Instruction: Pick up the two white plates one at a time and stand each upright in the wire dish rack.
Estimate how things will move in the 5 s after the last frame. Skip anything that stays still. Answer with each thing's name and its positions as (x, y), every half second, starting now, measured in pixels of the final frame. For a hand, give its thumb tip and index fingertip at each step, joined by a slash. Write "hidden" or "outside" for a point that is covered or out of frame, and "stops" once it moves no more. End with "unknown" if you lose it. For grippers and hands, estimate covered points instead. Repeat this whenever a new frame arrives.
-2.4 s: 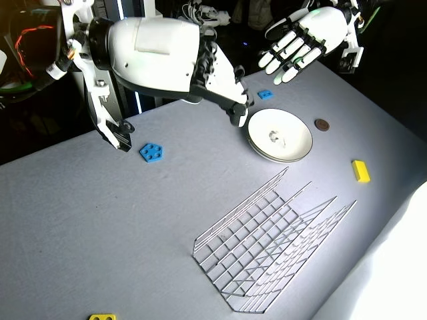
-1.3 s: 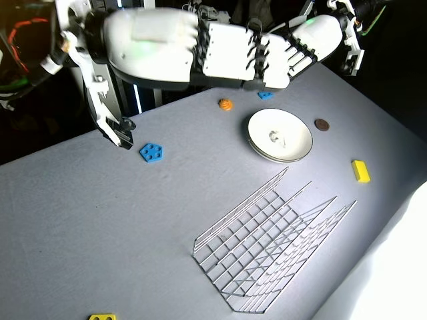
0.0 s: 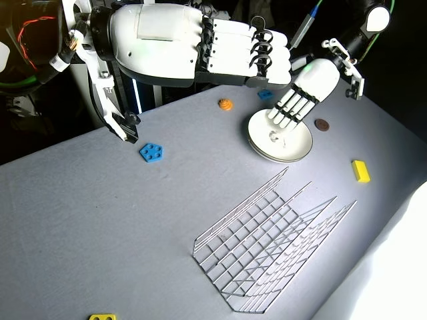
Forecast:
white plate: (280, 134) (280, 134) (280, 134) (280, 135) (274, 135) (270, 134) stops
left robot hand: (204, 73)/(288, 68) (214, 88)/(289, 89) (219, 100)/(292, 103) (215, 108)/(299, 107) (216, 122)/(293, 115) (216, 135)/(282, 125) (226, 138)/(286, 131) (232, 141)/(284, 135) (237, 144)/(280, 139) (243, 144)/(270, 137) (246, 139)/(272, 133)
right robot hand: (282, 71)/(270, 117) (282, 79)/(277, 122) (283, 83)/(281, 125) (285, 84)/(281, 126) (275, 89)/(272, 128) (267, 94)/(264, 132) (266, 95)/(263, 133) (266, 95)/(264, 133) (266, 95)/(264, 133) (266, 95)/(265, 133) (267, 88)/(271, 127)

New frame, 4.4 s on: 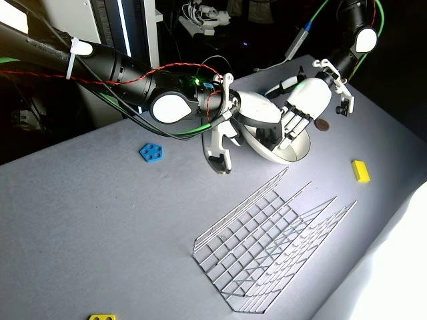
white plate: (268, 133) (269, 132) (270, 130) (270, 123) (271, 116) (273, 108) (276, 108) (280, 119) (286, 137) (291, 155) (296, 165)
left robot hand: (242, 145)/(270, 138) (244, 141)/(272, 135) (252, 132)/(276, 128) (258, 120)/(281, 117) (261, 107)/(285, 111) (264, 95)/(289, 106) (267, 91)/(292, 106) (270, 99)/(295, 115) (274, 118)/(301, 131) (278, 136)/(307, 148) (283, 145)/(313, 158)
right robot hand: (266, 95)/(265, 133) (266, 91)/(268, 131) (273, 72)/(282, 110) (280, 61)/(298, 102) (294, 58)/(309, 102) (304, 55)/(318, 102) (303, 55)/(314, 104) (298, 58)/(311, 105) (294, 62)/(309, 106) stops

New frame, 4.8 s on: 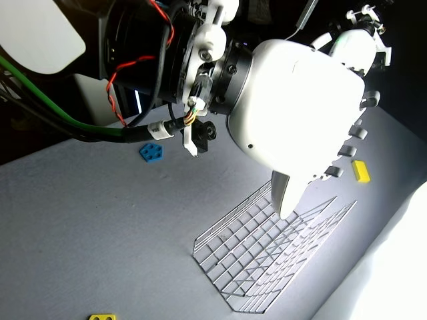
white plate: (298, 157) (294, 176) (291, 194) (288, 208) (291, 209) (297, 209) (293, 226) (290, 237) (282, 244) (274, 248) (271, 247)
left robot hand: (284, 139)/(314, 151) (281, 155)/(312, 168) (279, 171)/(311, 185) (278, 182)/(309, 197) (281, 182)/(313, 198) (288, 181)/(319, 199) (286, 196)/(315, 216) (285, 207)/(314, 227) (278, 214)/(306, 234) (272, 219)/(298, 239) (269, 220)/(294, 238)
right robot hand: (292, 63)/(308, 106) (292, 64)/(308, 106) (292, 64)/(308, 106) (292, 64)/(308, 106) (289, 64)/(302, 107) (282, 65)/(289, 107) (277, 66)/(280, 108) (277, 67)/(279, 109) (277, 72)/(279, 115) (279, 79)/(284, 122) (280, 83)/(287, 125)

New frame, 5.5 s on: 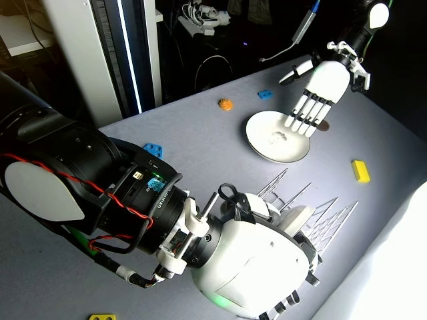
white plate: (278, 137) (278, 137) (278, 137) (278, 137) hidden (281, 136) (288, 132) stops
left robot hand: (270, 221)/(296, 241) (280, 216)/(306, 246) (299, 206)/(336, 252) (306, 169)/(364, 214) (286, 130)/(360, 146) (251, 126)/(330, 106) (232, 130)/(306, 111) (246, 137)/(316, 120) (257, 145)/(322, 128) (262, 143)/(318, 132) (265, 142)/(304, 137)

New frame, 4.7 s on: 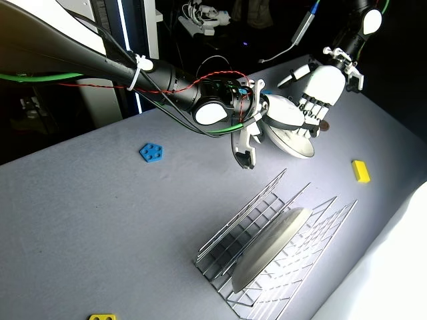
white plate: (288, 132) (288, 132) (284, 129) (281, 131) (279, 133) (279, 128) (282, 119) (290, 120) (307, 132) (304, 150) (302, 164)
left robot hand: (262, 141)/(314, 133) (266, 143)/(298, 139) (264, 136)/(292, 133) (264, 131)/(291, 132) (264, 126)/(290, 131) (268, 117)/(291, 126) (274, 105)/(294, 120) (280, 105)/(299, 124) (297, 118)/(317, 132) (294, 134)/(316, 148) (292, 149)/(314, 163)
right robot hand: (278, 87)/(286, 128) (278, 87)/(286, 128) (276, 85)/(286, 127) (283, 76)/(295, 120) (289, 68)/(304, 112) (296, 62)/(311, 112) (303, 60)/(316, 116) (308, 61)/(320, 118) (308, 63)/(321, 119) (303, 66)/(318, 118) (299, 69)/(316, 117)

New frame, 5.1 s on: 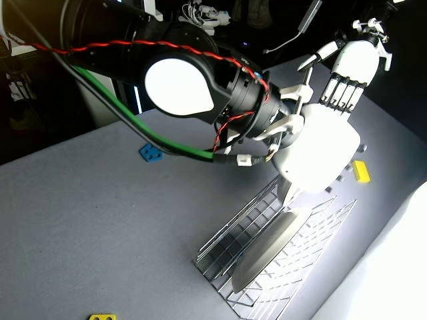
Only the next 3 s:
white plate: (272, 250) (272, 250) (268, 255) (266, 256) stops
white plate: (302, 167) (294, 179) (289, 185) stops
left robot hand: (292, 151)/(314, 166) (285, 164)/(307, 180) (281, 170)/(302, 187) (280, 166)/(308, 187) (281, 154)/(322, 186) (287, 137)/(348, 178) (292, 117)/(368, 151)
right robot hand: (298, 70)/(316, 117) (298, 72)/(315, 118) (297, 71)/(315, 118) (297, 71)/(315, 118) (297, 71)/(315, 118) (295, 70)/(313, 116) (288, 60)/(306, 108)

